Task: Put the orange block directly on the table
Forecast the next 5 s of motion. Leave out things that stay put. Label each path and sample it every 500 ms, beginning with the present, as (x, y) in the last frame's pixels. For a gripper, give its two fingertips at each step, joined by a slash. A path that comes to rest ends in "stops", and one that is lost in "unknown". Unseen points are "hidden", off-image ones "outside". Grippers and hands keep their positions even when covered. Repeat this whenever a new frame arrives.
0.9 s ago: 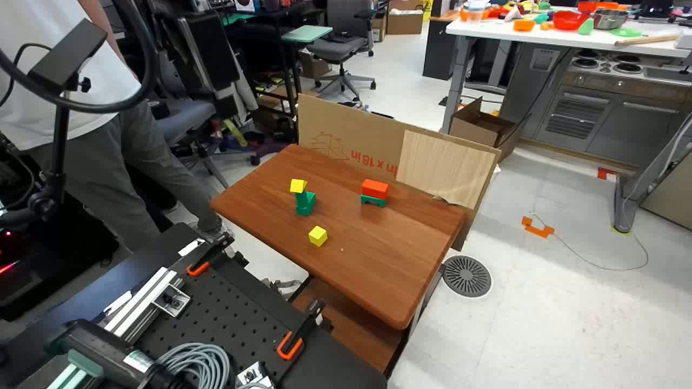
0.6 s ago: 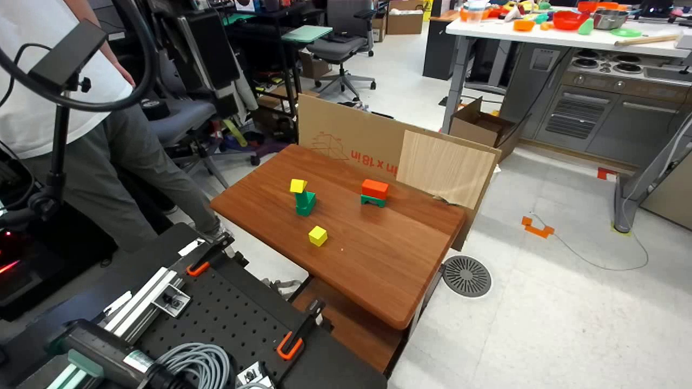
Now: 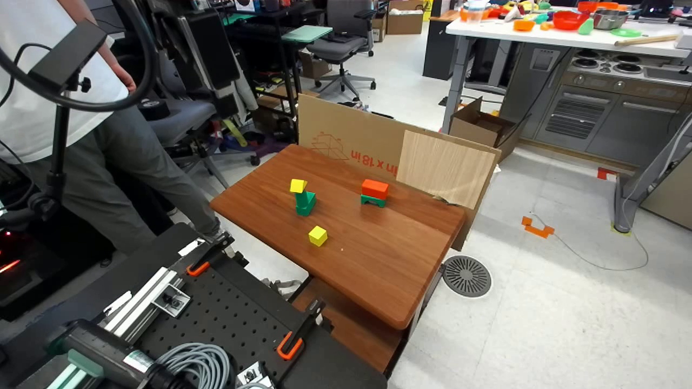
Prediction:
gripper: (230, 114)/(198, 90) (230, 114)/(198, 90) (230, 114)/(198, 90) (232, 130)/(203, 105) (266, 189)/(257, 162) (287, 229)/(295, 203) (321, 223)/(337, 202) (345, 200)/(350, 181) (366, 205)/(355, 190) (382, 185)/(358, 175) (394, 178)/(363, 173)

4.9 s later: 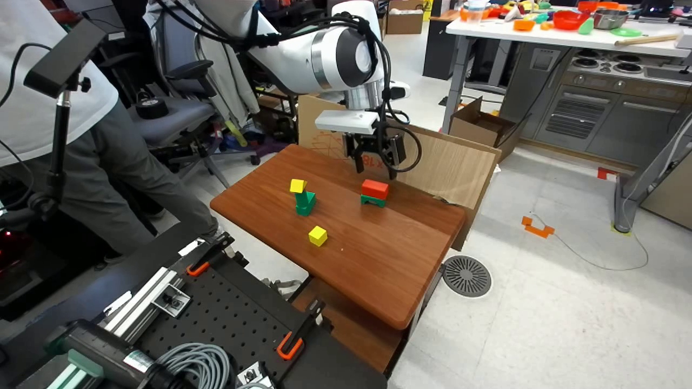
orange rectangular block: (375, 189) (375, 189) (375, 189) (375, 189) (374, 190) (373, 194) (369, 215) (364, 236) (362, 251) stops
gripper: (393, 177)/(363, 172) (393, 180)/(361, 177) (388, 185)/(356, 182) (388, 192)/(356, 188) (387, 196)/(364, 193) (386, 201)/(363, 198) (384, 239)/(360, 232) (374, 263)/(350, 253) (375, 263)/(344, 251) (366, 231)/(333, 217) (350, 172)/(315, 159)

